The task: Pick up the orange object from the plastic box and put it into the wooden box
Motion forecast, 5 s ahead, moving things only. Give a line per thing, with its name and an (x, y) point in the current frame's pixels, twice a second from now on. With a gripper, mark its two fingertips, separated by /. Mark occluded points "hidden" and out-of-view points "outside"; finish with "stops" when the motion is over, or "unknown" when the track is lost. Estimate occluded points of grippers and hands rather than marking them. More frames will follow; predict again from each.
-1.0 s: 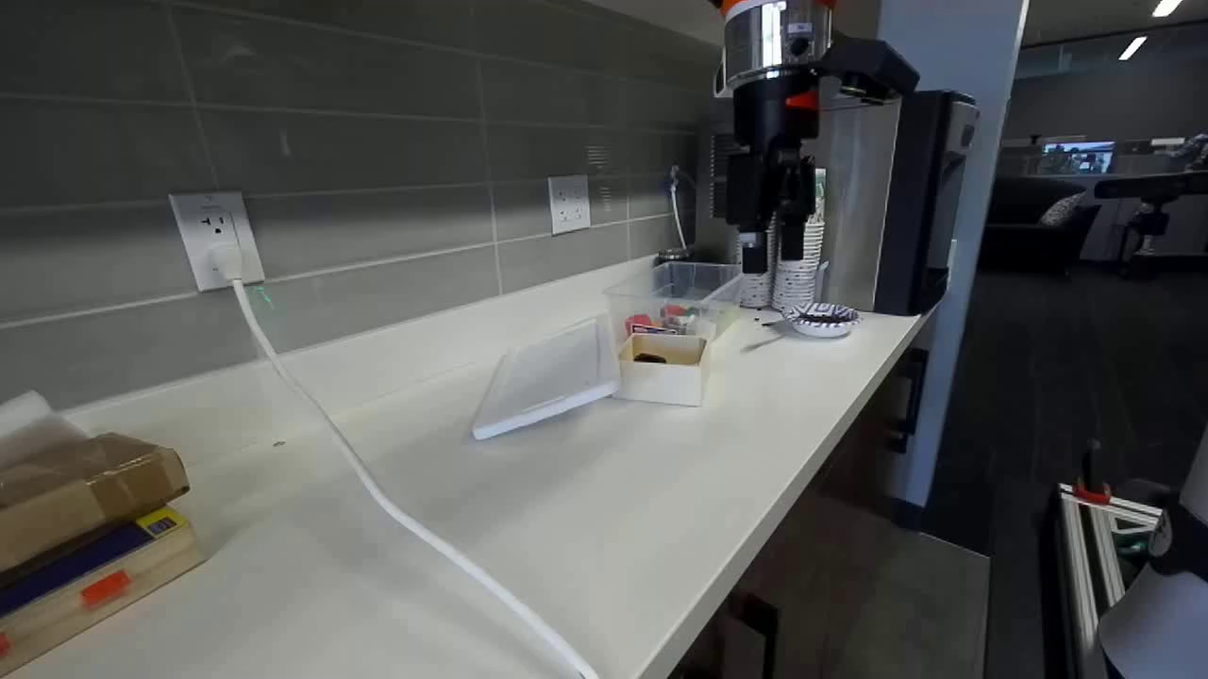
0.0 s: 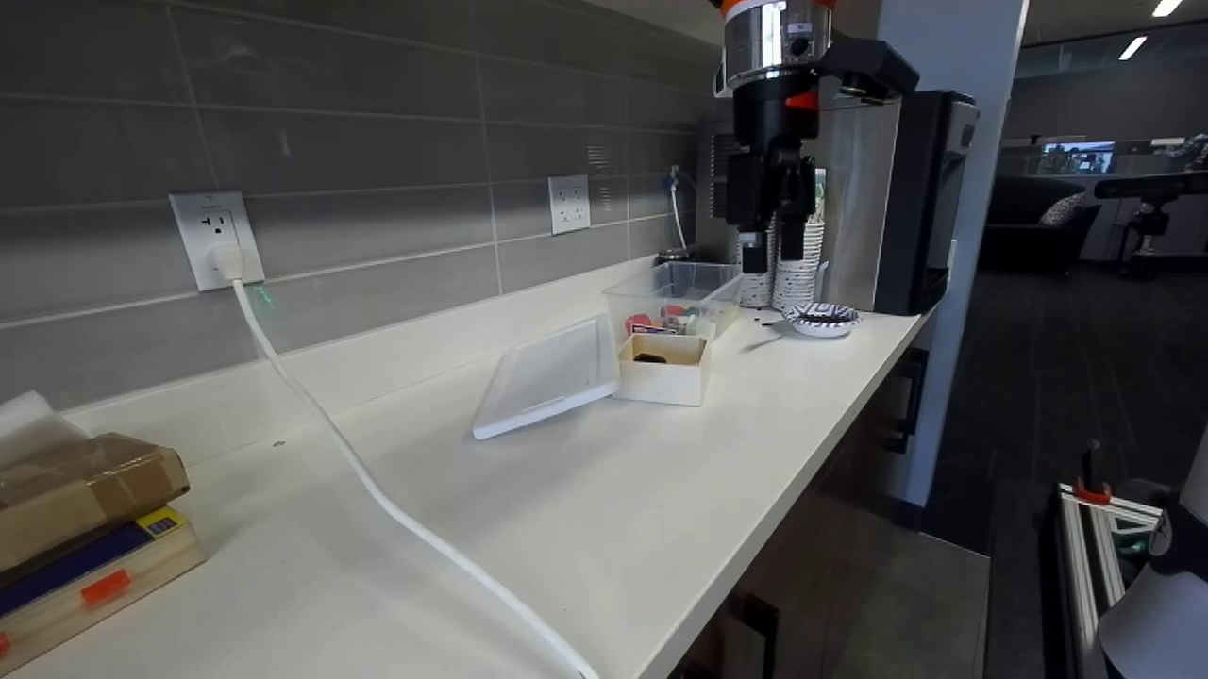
gripper: (792, 260)/(759, 273) (782, 234)/(748, 239) (733, 203)/(697, 204) (708, 221)/(671, 226) (707, 250)/(670, 255) (690, 259)/(654, 263) (674, 280)/(638, 285) (666, 293)/(629, 299) (667, 308)/(630, 314) (665, 320)/(635, 324) (656, 328)/(644, 329)

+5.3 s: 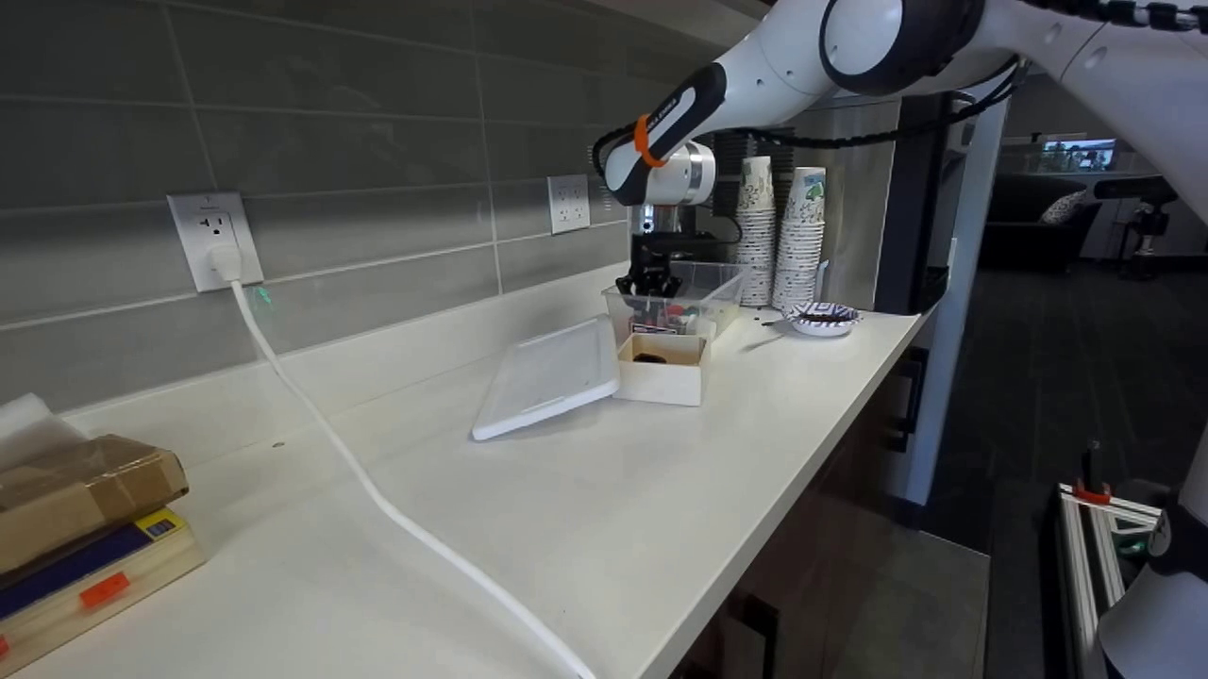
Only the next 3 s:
small orange object: (644, 326) (654, 311) (677, 295) (712, 288) (722, 294) (700, 307) (678, 321)
gripper: (655, 327)/(646, 328) (658, 309)/(649, 310) (689, 298)/(678, 298) (731, 286)/(719, 287) (745, 291)/(733, 292) (715, 304)/(704, 306) (691, 321)/(681, 324)

